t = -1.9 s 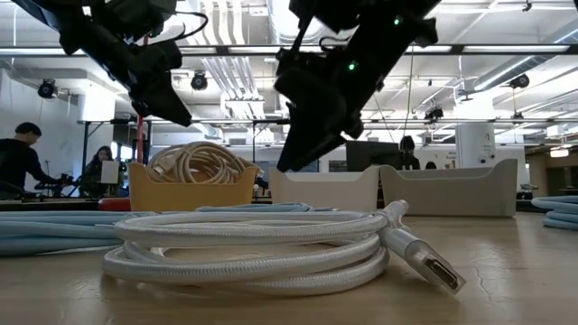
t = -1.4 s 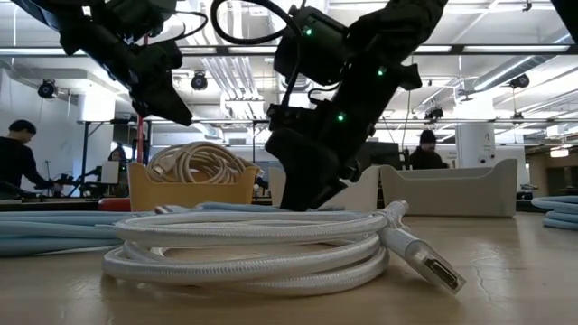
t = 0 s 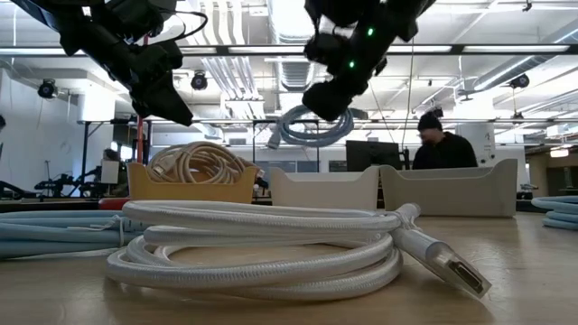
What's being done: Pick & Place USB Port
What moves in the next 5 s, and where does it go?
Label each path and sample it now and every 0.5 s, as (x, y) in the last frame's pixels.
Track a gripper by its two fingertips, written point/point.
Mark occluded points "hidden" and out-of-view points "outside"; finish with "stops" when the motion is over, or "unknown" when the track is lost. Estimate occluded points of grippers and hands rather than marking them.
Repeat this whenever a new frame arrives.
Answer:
light blue coiled cable: (314, 126) (328, 162) (329, 181) (329, 181) (329, 171) (323, 177) (325, 187) stops
robot's left gripper: (186, 120)/(188, 115) (186, 120)/(188, 115) (186, 120)/(188, 115) (187, 120)/(188, 115) (191, 108)/(190, 101) (191, 106)/(190, 98) (191, 106)/(190, 98) (191, 107)/(190, 98) (186, 81)/(179, 69) (164, 123)/(148, 114) (142, 210)/(124, 207)
robot's right gripper: (329, 111)/(332, 108) (338, 146)/(341, 142) (337, 167)/(340, 163) (336, 168)/(343, 159) (330, 147)/(338, 139) (327, 158)/(336, 151) (330, 167)/(339, 160) (314, 162)/(323, 156) (279, 134)/(286, 133) (278, 95)/(285, 97) (279, 95)/(286, 97)

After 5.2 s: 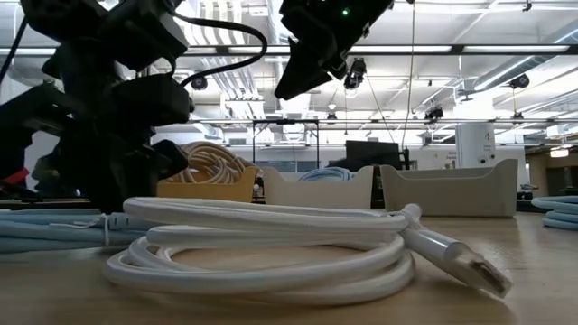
light blue coiled cable: (69, 230) (126, 205) (184, 179) (220, 159) (242, 143) (247, 147) (285, 143) (298, 155) (311, 167) (315, 172) (317, 176)
white braided coiled cable: (294, 251) (300, 253) (306, 255) stops
robot's left gripper: (145, 222)/(127, 220) (155, 214)/(153, 214) (210, 157)/(209, 158) (231, 127)/(231, 129) (245, 107)/(245, 109) (247, 107)/(247, 109) (232, 93)/(234, 100) (213, 77)/(215, 80) (188, 88)/(189, 88) (179, 99)/(180, 100) (179, 99)/(181, 99)
robot's right gripper: (279, 95)/(286, 97) (281, 98)/(286, 100) (262, 107)/(268, 113) (253, 123)/(261, 128) (255, 124)/(263, 126) (260, 127)/(262, 128) (291, 124)/(292, 123) (313, 102)/(315, 102) (318, 150)/(320, 150) (320, 162)/(322, 162) (319, 163)/(326, 162)

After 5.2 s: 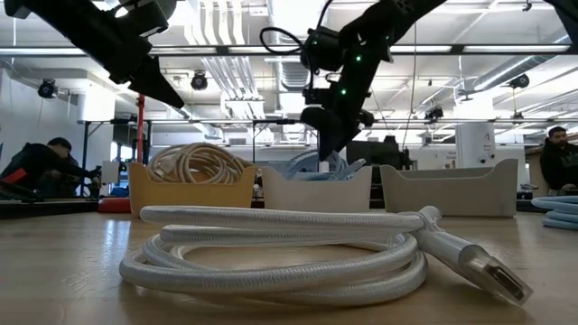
light blue coiled cable: (564, 212) (564, 212) (564, 212) (564, 213) (564, 214) (561, 216) (541, 209) (487, 174) (393, 127) (331, 117) (317, 161)
robot's left gripper: (179, 99)/(181, 99) (179, 99)/(181, 99) (188, 90)/(190, 88) (188, 90)/(190, 88) (189, 88)/(191, 87) (190, 86)/(192, 84) stops
robot's right gripper: (322, 159)/(330, 157) (335, 140)/(342, 139) (391, 133)/(397, 132) (484, 147)/(499, 149) (556, 201)/(576, 203) (564, 228)/outside (534, 229)/(540, 228) (449, 140)/(449, 141) (353, 77)/(353, 77) (315, 114)/(315, 114) (315, 170)/(315, 170)

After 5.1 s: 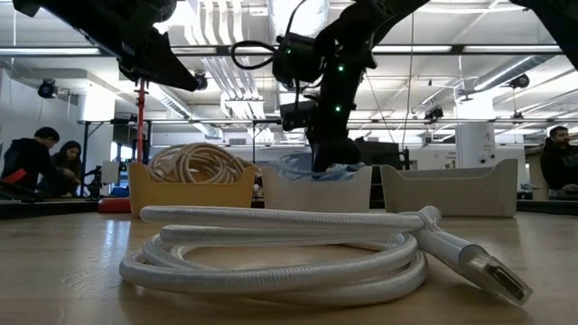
robot's left gripper: (193, 83)/(195, 81) (193, 86)/(195, 83) (193, 86)/(196, 83) (193, 85)/(196, 83) (195, 79)/(198, 78) (205, 58)/(208, 56) stops
robot's right gripper: (316, 175)/(316, 174) (316, 179)/(315, 175) (327, 140)/(326, 135) (425, 102)/(424, 105) outside outside outside outside outside outside outside

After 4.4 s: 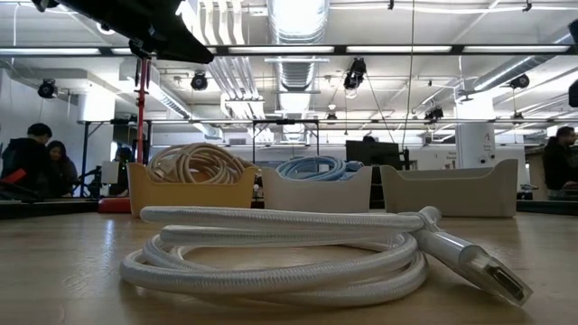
white braided coiled cable: (309, 255) (309, 255) (309, 255) (309, 255) (309, 255) (309, 255) (309, 255) (311, 252) (306, 248) (271, 243) (246, 224)
robot's left gripper: (205, 58)/(209, 56) (205, 58)/(209, 56) (205, 58)/(209, 56) (205, 58)/(209, 56) (207, 57)/(210, 55) (252, 64)/(251, 60) (284, 120)/(273, 105) (284, 222)/(271, 217) (287, 222)/(275, 219) (271, 222)/(271, 221) (271, 162)/(271, 162)
robot's right gripper: outside outside outside outside outside outside outside outside outside (476, 174)/(476, 174) (409, 161)/(409, 161)

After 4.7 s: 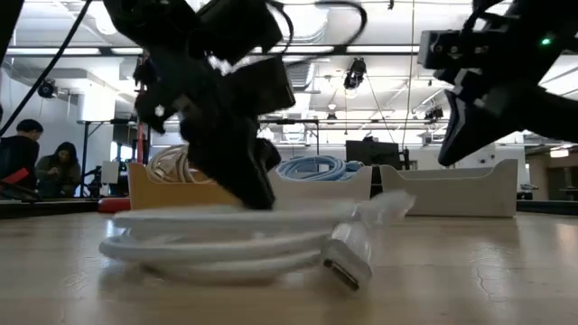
white braided coiled cable: (250, 240) (243, 214) (236, 188) (287, 175) (341, 132) (334, 145) (386, 128) (431, 123) (443, 159) (450, 172) (448, 182)
robot's left gripper: (272, 204)/(270, 203) (263, 151)/(263, 150) (253, 149)/(252, 149) (273, 138)/(273, 138) (313, 94)/(314, 94) (313, 90)/(314, 91) (314, 89)/(314, 91) (310, 89)/(316, 96) stops
robot's right gripper: (443, 161)/(443, 161) (388, 161)/(388, 161) (377, 168)/(375, 165) (387, 137)/(383, 134) (348, 85)/(350, 93) (343, 114)/(345, 115) (369, 109)/(369, 109) (438, 89)/(438, 89) (442, 139)/(442, 139) (445, 151)/(447, 149) (418, 102)/(422, 101)

